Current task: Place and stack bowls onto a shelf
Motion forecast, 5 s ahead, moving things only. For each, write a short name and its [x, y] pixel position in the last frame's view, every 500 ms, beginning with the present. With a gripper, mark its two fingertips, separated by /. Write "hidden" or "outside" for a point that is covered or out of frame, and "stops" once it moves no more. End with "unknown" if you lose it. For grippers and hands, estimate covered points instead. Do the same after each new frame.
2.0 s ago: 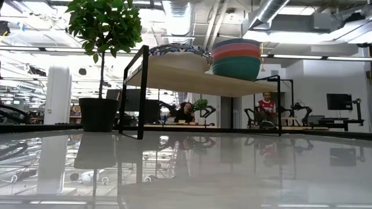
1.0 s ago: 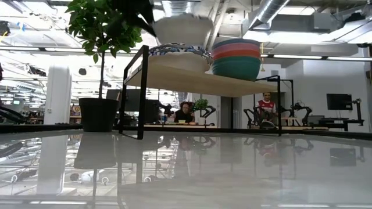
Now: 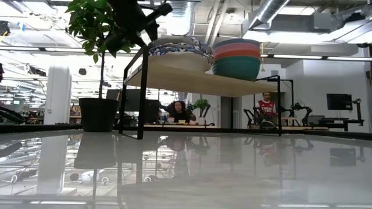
robot's left gripper: [156, 55]/[159, 53] [152, 56]/[164, 47] [148, 52]/[165, 38] [145, 51]/[163, 37] [136, 40]/[153, 23] [136, 14]/outside outside outside [85, 5]/outside [79, 35]/[54, 1] [79, 33]/outside
robot's right gripper: outside outside outside outside outside outside outside outside [299, 4]/[294, 15] outside/[308, 9] [308, 30]/[299, 41]

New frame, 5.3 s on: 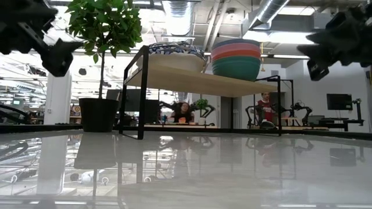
robot's left gripper: [81, 41]/[56, 11] [83, 47]/[60, 21] [89, 45]/[67, 28] [85, 43]/[60, 27] stops
robot's right gripper: [303, 50]/[295, 59] [289, 68]/[285, 73] [286, 71]/[283, 75] stops

